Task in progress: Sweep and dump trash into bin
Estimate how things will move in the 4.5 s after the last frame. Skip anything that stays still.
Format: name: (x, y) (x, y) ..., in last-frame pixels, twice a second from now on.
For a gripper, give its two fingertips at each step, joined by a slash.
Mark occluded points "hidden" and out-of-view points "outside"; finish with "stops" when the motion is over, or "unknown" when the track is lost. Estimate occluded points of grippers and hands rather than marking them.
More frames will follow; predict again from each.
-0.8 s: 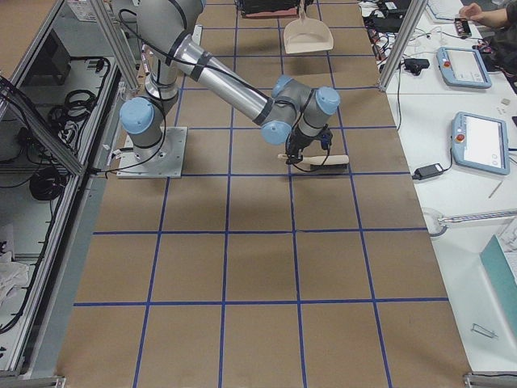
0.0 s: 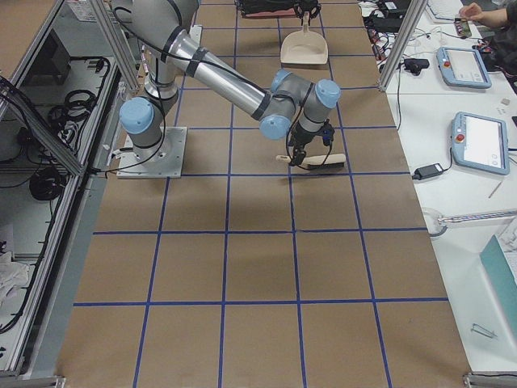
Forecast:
robot's left gripper: (308, 27)/(302, 26) (309, 28)/(303, 28) (312, 27)/(301, 27) (312, 15)/(296, 17) outside outside outside outside stops
robot's right gripper: (290, 147)/(291, 165) (286, 127)/(287, 145) (278, 86)/(278, 103) (276, 71)/(277, 88) (272, 55)/(276, 72) stops

